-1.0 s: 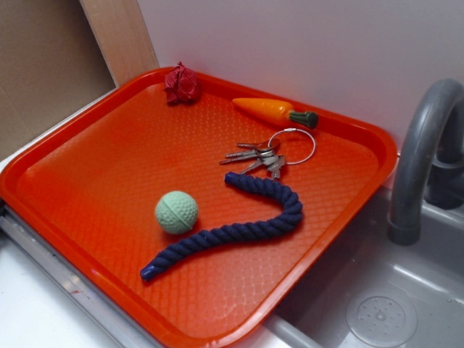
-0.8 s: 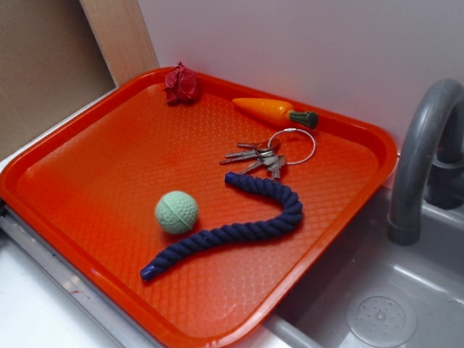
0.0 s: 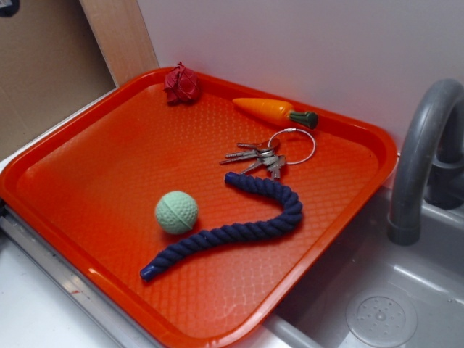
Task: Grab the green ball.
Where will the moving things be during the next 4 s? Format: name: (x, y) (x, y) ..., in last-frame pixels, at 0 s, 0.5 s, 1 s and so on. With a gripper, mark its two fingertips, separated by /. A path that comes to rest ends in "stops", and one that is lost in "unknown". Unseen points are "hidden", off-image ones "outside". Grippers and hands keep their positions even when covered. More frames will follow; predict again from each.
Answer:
green dimpled ball: (176, 212) (176, 212) (176, 212) (176, 214) (177, 215) (184, 211) (176, 201) (115, 142) (35, 58)
robot's right gripper: outside (117, 10)/(79, 55) (179, 121)/(116, 147) (195, 193)/(133, 210) (189, 211)/(134, 235) (197, 217)/(159, 239) (197, 221)/(175, 237) (130, 113)/(120, 131) (43, 52)/(45, 67)

